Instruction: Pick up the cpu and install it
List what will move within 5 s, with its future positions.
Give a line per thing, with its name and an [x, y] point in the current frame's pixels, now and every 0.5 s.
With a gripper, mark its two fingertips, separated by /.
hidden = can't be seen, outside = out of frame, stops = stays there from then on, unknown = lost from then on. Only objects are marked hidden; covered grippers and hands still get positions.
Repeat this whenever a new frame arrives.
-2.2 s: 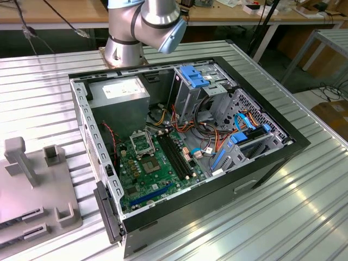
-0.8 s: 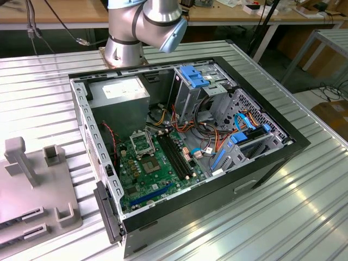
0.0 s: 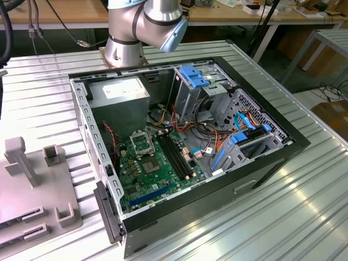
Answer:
silver square CPU chip: hidden hidden hidden hidden [0, 136] [3, 135] [7, 134] [13, 133] [20, 131] [28, 130] [36, 128]
gripper: outside outside [1, 137]/outside [7, 136]/outside [12, 134]/outside [18, 133]/outside [24, 132]/outside [30, 131]/outside [37, 129]/[8, 136] [43, 128]/[15, 134] [51, 126]/[24, 132]

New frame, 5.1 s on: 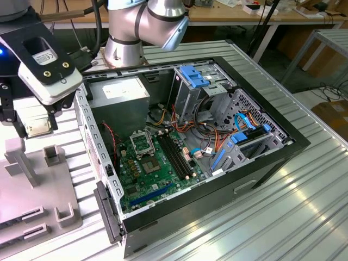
silver square CPU chip: [38, 127] [45, 126] [53, 124] [60, 123] [65, 122] [68, 121] [69, 121] [71, 120] [73, 120] [77, 119] [82, 118]
gripper: [53, 126]/[25, 132] [59, 125]/[32, 130] [66, 123]/[40, 129] [72, 122]/[47, 127] [79, 120]/[54, 126] [82, 120]/[57, 125] [82, 120]/[57, 125] [84, 119]/[59, 125] [86, 119]/[62, 124] [90, 118]/[66, 123] [93, 117]/[69, 122]

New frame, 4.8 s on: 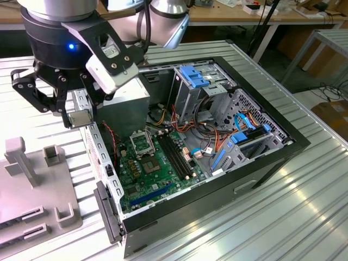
silver square CPU chip: [80, 119] [84, 118] [89, 116] [95, 115] [102, 114] [109, 113] [113, 112] [116, 111] [117, 111] [117, 111] [121, 110]
gripper: [92, 118]/[68, 123] [96, 117]/[73, 122] [101, 116]/[78, 121] [106, 115]/[84, 119] [113, 113]/[91, 118] [118, 112]/[97, 117] [123, 111]/[102, 116] [126, 110]/[105, 115] [127, 110]/[106, 115] stops

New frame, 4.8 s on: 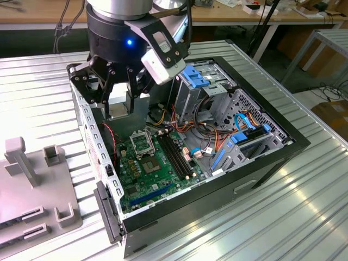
silver square CPU chip: [118, 110] [124, 109] [130, 109] [133, 108] [136, 107] [139, 107] [142, 106] [142, 107] [142, 107] [142, 107] [145, 110]
gripper: [128, 110]/[107, 114] [133, 109]/[113, 113] [139, 108]/[120, 112] [146, 106]/[127, 111] [149, 106]/[130, 110] [150, 106]/[131, 110] [150, 107]/[131, 111] [151, 108]/[132, 112] stops

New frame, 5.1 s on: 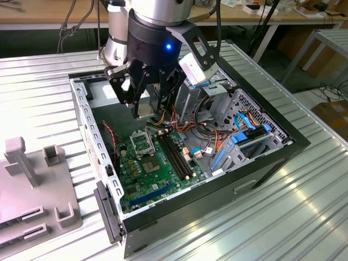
silver square CPU chip: [146, 110] [148, 118] [150, 121] [150, 121] [150, 123] [151, 124] [151, 124] [151, 125] [152, 126] stops
gripper: [153, 109]/[134, 114] [155, 115]/[137, 119] [158, 122]/[139, 126] [158, 122]/[139, 127] [158, 123]/[140, 128] [158, 124]/[140, 129] [158, 124]/[140, 129] [159, 125]/[141, 130] [159, 126]/[141, 131] stops

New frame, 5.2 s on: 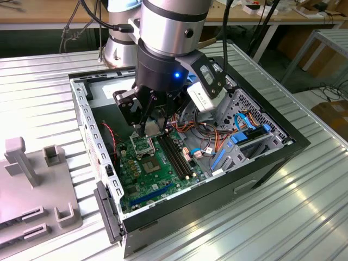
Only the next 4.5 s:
silver square CPU chip: [152, 128] [153, 128] [156, 130] [161, 132] [165, 135] [164, 137] [163, 139] [161, 142] [159, 144] [156, 148]
gripper: [159, 128]/[141, 133] [159, 128]/[141, 133] [163, 129]/[145, 134] [169, 131]/[152, 136] [171, 133]/[155, 138] [170, 136]/[155, 141] [170, 139]/[154, 144] [168, 140]/[153, 145] [166, 143]/[151, 147] [164, 146]/[149, 151]

